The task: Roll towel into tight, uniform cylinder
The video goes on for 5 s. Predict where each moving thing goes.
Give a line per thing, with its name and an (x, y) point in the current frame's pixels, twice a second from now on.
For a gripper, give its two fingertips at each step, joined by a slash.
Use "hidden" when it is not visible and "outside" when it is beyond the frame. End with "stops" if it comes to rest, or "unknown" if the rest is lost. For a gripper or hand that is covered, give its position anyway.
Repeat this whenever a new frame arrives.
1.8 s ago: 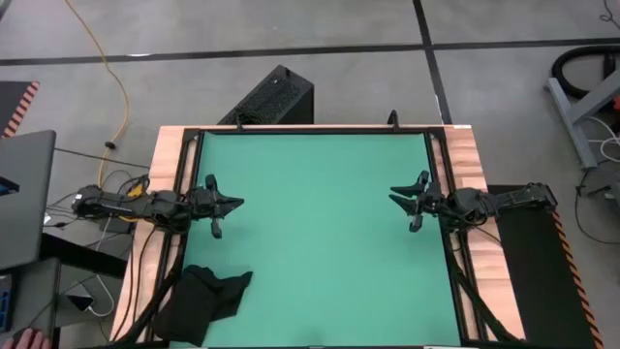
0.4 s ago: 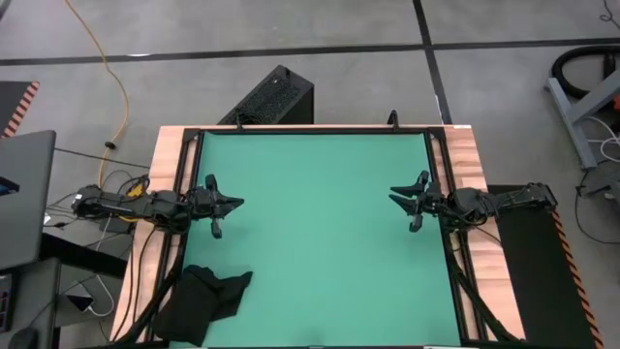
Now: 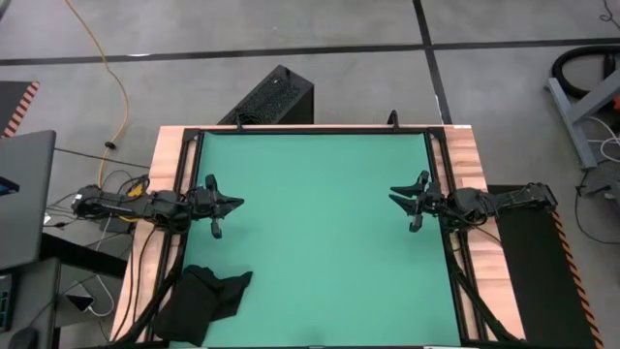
robot's left gripper: (244, 201)/(244, 201) (244, 201)/(244, 201) (243, 199)/(243, 199) (241, 192)/(241, 192) (226, 204)/(224, 210) (254, 224)/(254, 233) (243, 258)/(244, 265) (230, 278)/(233, 291) (224, 276)/(227, 291) (214, 274)/(215, 289) (210, 269)/(211, 271)

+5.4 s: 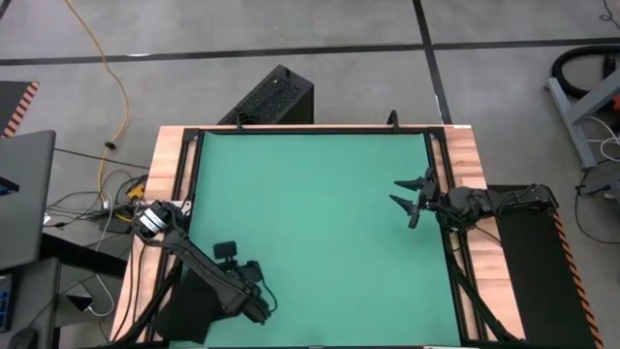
black towel with white tag: (199, 302) (215, 291) (261, 262) (301, 247) (302, 242) stops
robot's left gripper: (223, 264)/(223, 264) (255, 248)/(255, 248) (304, 229)/(304, 229) (335, 209)/(335, 209) (332, 186)/(332, 186) (332, 182)/(332, 182) (335, 188)/(335, 188) (331, 189)/(331, 189) (330, 204)/(330, 204) (337, 200)/(337, 200) (337, 191)/(337, 191)
robot's right gripper: (388, 196)/(393, 182) (388, 196)/(393, 182) (385, 197)/(390, 184) (370, 203)/(374, 189) (356, 217)/(359, 201) (334, 222)/(338, 207) (324, 210)/(330, 199) (331, 206)/(331, 206) (348, 204)/(348, 203) (336, 237)/(339, 221) (331, 233)/(338, 215)

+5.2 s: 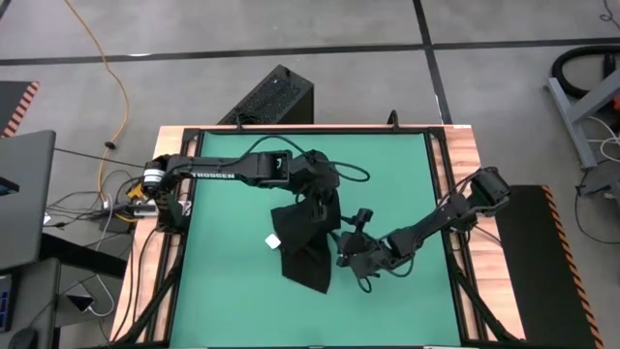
black towel with white tag: (306, 240) (307, 241) (313, 244) (321, 244) stops
robot's left gripper: (337, 190)/(337, 190) (339, 190)/(339, 190) (328, 201)/(328, 201) (314, 223)/(314, 224) (298, 235)/(298, 239) (303, 236)/(304, 240) (314, 251)/(314, 255) (314, 248)/(316, 257) (313, 241)/(316, 250) (314, 242)/(314, 242) (315, 257)/(315, 259)
robot's right gripper: (330, 231)/(337, 214) (325, 216)/(334, 206) (334, 214)/(334, 214) (354, 212)/(354, 212) stops

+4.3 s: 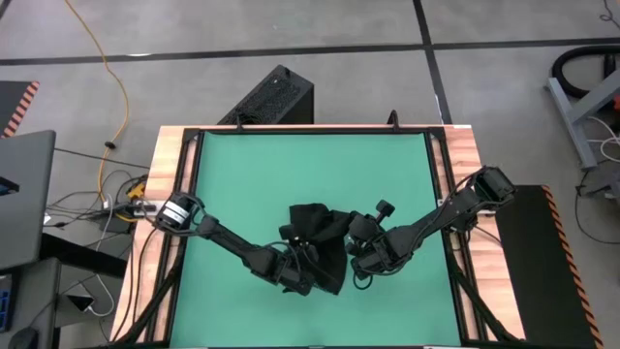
black towel with white tag: (321, 243) (322, 244) (324, 244) (324, 243) (322, 240) (320, 240) (322, 226) (328, 195) (329, 190) (326, 198) (321, 195)
robot's left gripper: (313, 242)/(314, 245) (314, 249)/(314, 249) (321, 245)/(322, 253) (319, 239)/(322, 249) (318, 234)/(318, 235) (300, 232)/(300, 232) (274, 198)/(274, 198) (252, 161)/(252, 161) (253, 158)/(253, 158) (244, 161)/(244, 161) (239, 148)/(239, 148)
robot's right gripper: (354, 212)/(354, 211) (355, 212)/(355, 212) (354, 213)/(355, 213) (354, 214)/(355, 214) (354, 214)/(355, 214) (355, 213)/(355, 213) (353, 199)/(353, 198) (375, 149)/(375, 149) (378, 150)/(378, 150) (382, 160)/(382, 160) (391, 149)/(391, 149)

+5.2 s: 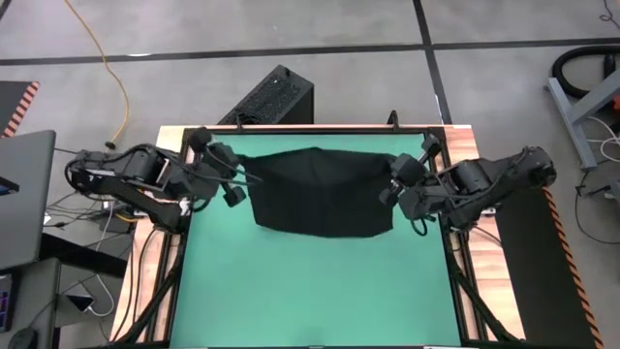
black towel with white tag: (321, 191) (319, 201) (314, 203) (316, 198) (320, 191) (321, 189) (317, 184) (317, 187) (318, 194) (316, 199) (315, 201)
robot's left gripper: (246, 156)/(246, 156) (252, 184)/(252, 184) (235, 151)/(235, 151) (249, 151)/(249, 151) (263, 140)/(263, 140) (263, 139)/(263, 139) (249, 132)/(249, 132) (255, 150)/(255, 150) (262, 171)/(262, 171) (266, 188)/(266, 188) (269, 196)/(269, 196)
robot's right gripper: (385, 154)/(385, 154) (376, 177)/(376, 176) (379, 161)/(379, 161) (381, 158)/(381, 158) (389, 145)/(389, 145) (382, 145)/(382, 145) (367, 134)/(367, 134) (366, 140)/(366, 140) (363, 154)/(363, 154) (366, 162)/(366, 162) (364, 176)/(367, 170)

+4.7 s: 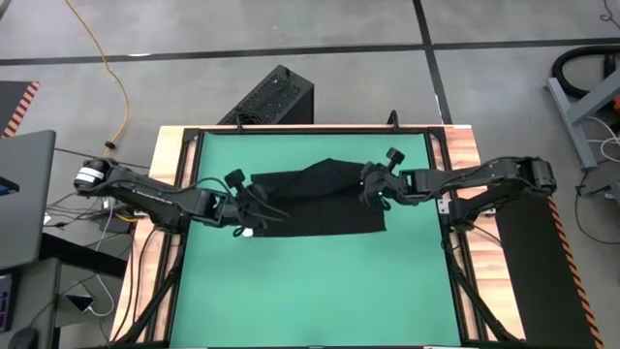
robot's right gripper: (366, 166)/(367, 166) (367, 184)/(370, 174) (358, 199)/(358, 188) (358, 194)/(357, 185) (359, 195)/(357, 185) (359, 187)/(359, 186) (355, 189)/(355, 188) (359, 194)/(358, 190) stops

